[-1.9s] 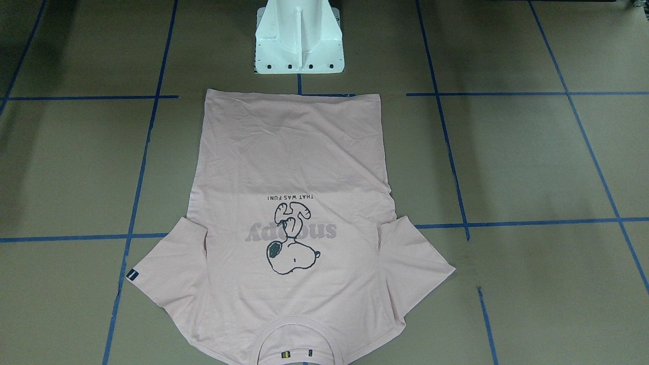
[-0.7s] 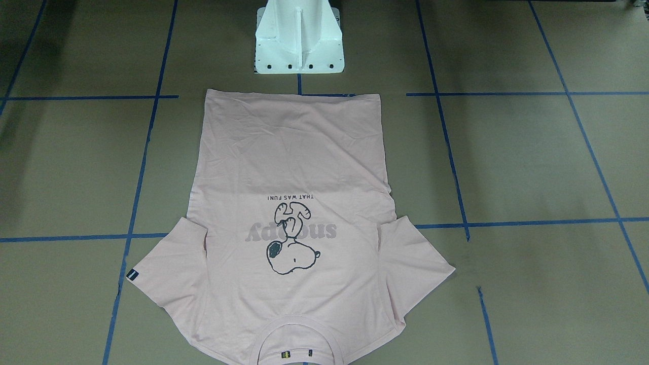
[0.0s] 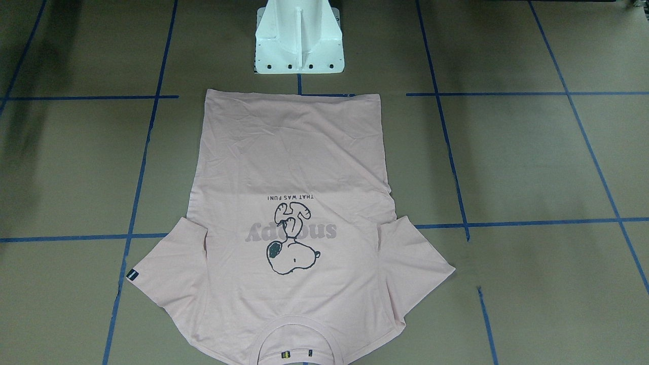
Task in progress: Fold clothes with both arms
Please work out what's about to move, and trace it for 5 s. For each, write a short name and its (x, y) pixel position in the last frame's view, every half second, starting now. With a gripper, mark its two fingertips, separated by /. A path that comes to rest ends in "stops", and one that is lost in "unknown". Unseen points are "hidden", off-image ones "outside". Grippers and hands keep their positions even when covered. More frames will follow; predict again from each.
robot's left gripper: outside outside outside outside outside outside outside outside outside outside (639, 154)/(605, 147)
robot's right gripper: outside (89, 236)/(52, 236) (138, 279)/(107, 271) (146, 284)/(118, 275) (141, 284)/(122, 278) (135, 284)/(125, 280) (144, 286)/(143, 286) (192, 288)/(191, 288) (206, 297)/(205, 296) (204, 307)/(188, 305) (184, 288)/(141, 285)

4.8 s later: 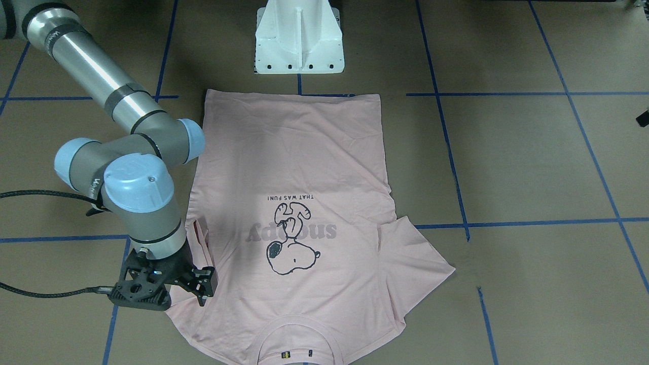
robot's left gripper: outside/(639, 126) (568, 183)/(532, 180) (487, 245)/(451, 247) (458, 271)/(428, 274) (458, 271)/(434, 273) (453, 271)/(443, 272) (434, 269)/(434, 269) (396, 263)/(395, 264) (371, 276)/(371, 277) (370, 276)/(358, 279) (380, 218)/(354, 219)
robot's right gripper: (201, 302)/(165, 298) (143, 259)/(101, 258) (102, 205)/(63, 209) (90, 182)/(52, 187) (91, 180)/(53, 185) (92, 180)/(53, 185) (92, 180)/(54, 185) (92, 181)/(54, 187) (92, 182)/(53, 187) (92, 183)/(54, 187) (151, 160)/(118, 158)

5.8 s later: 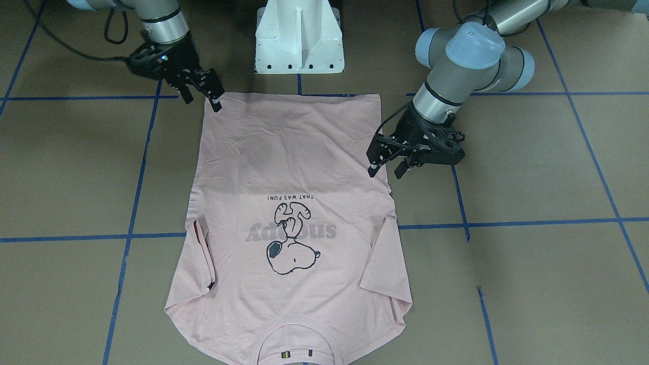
pink Snoopy T-shirt: (292, 233) (292, 233) (292, 233) (292, 233) (292, 233) (292, 233) (292, 233) (292, 233) (292, 233) (291, 220) (291, 203)
robot's left gripper: (397, 176)/(371, 174) (398, 176)/(370, 174) (398, 175)/(370, 174) (398, 176)/(370, 175) (399, 174)/(372, 174) (385, 139)/(362, 144) (384, 106)/(365, 113) (379, 94)/(362, 102) (379, 96)/(366, 102) (373, 99)/(372, 100) (366, 70)/(366, 70)
robot's right gripper: (229, 96)/(205, 88) (231, 95)/(210, 86) (221, 100)/(203, 90) (215, 100)/(205, 95) (213, 94)/(213, 93) (216, 88)/(216, 88) (215, 89)/(215, 89) (213, 89)/(213, 89) (213, 89)/(213, 89) (213, 89)/(213, 89) (205, 73)/(205, 73)

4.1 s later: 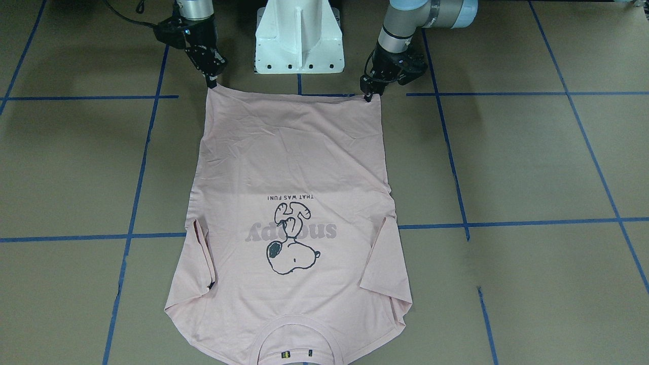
pink Snoopy T-shirt: (292, 233) (291, 216) (290, 199) (291, 199) (293, 216) (294, 232) (296, 241) stops
robot's left gripper: (379, 96)/(367, 102) (372, 98)/(372, 98) (365, 58)/(364, 58) (365, 62)/(365, 62) (373, 135)/(373, 135) (411, 193)/(410, 194) (415, 246)/(414, 246) (411, 273)/(410, 273) (407, 278)/(406, 279) (407, 275)/(394, 281) (411, 262)/(395, 268)
robot's right gripper: (213, 89)/(213, 89) (213, 89)/(213, 89) (202, 65)/(201, 65) (196, 69)/(196, 69) (195, 132)/(195, 132) (162, 193)/(162, 193) (170, 244)/(170, 244) (181, 265)/(181, 265) (183, 275)/(182, 275) (198, 278)/(181, 269) (205, 223)/(179, 210)

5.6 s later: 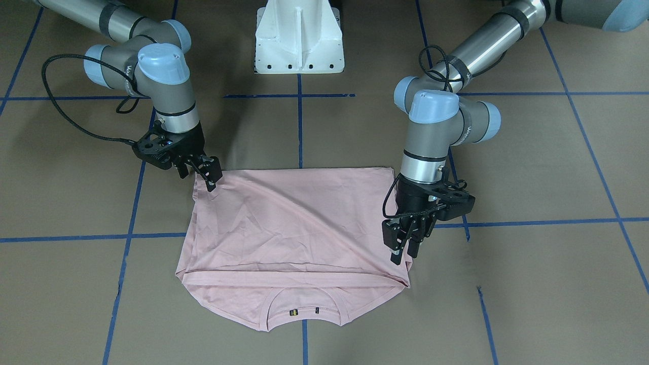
pink Snoopy T-shirt: (297, 243) (297, 243) (297, 243) (288, 230) (273, 200) (256, 154) (256, 154) (256, 154) (256, 154) (256, 155) (266, 161)
robot's left gripper: (411, 258)/(395, 264) (410, 258)/(394, 264) (409, 257)/(393, 263) (404, 254)/(389, 260) (386, 239)/(370, 244) (378, 202)/(363, 205) (371, 148)/(353, 154) (370, 139)/(352, 146) (371, 144)/(356, 151) (364, 153)/(364, 153) (378, 173)/(378, 173)
robot's right gripper: (212, 191)/(186, 179) (211, 188)/(190, 178) (203, 181)/(200, 180) (199, 146)/(198, 146) (218, 81)/(218, 81) (220, 65)/(215, 63) (214, 83)/(193, 73) (206, 96)/(182, 84) stops

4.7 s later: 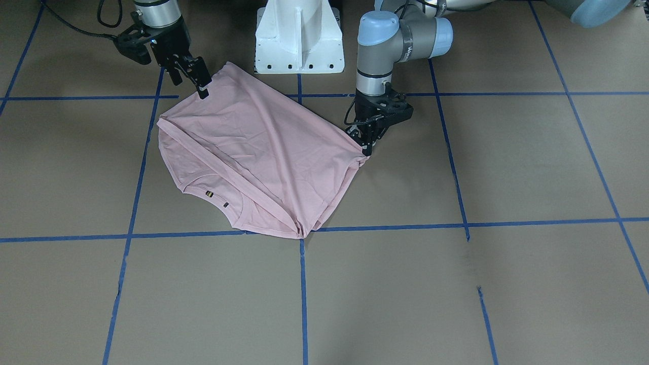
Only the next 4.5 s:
pink Snoopy T-shirt: (257, 155) (271, 164) (284, 184) (296, 205) (299, 211) stops
robot's left gripper: (367, 157)/(367, 157) (381, 190)/(381, 190) (379, 267)/(379, 268) (388, 285)/(383, 287) (402, 247)/(389, 251) (401, 245)/(388, 248) (400, 245)/(388, 248) (400, 244)/(387, 248) (386, 197)/(374, 201) (369, 134)/(356, 139)
robot's right gripper: (205, 99)/(180, 86) (205, 99)/(180, 86) (206, 98)/(181, 86) (234, 105)/(209, 94) (264, 125)/(239, 112) (263, 133)/(240, 121) (258, 133)/(244, 126) (252, 128)/(251, 128) stops

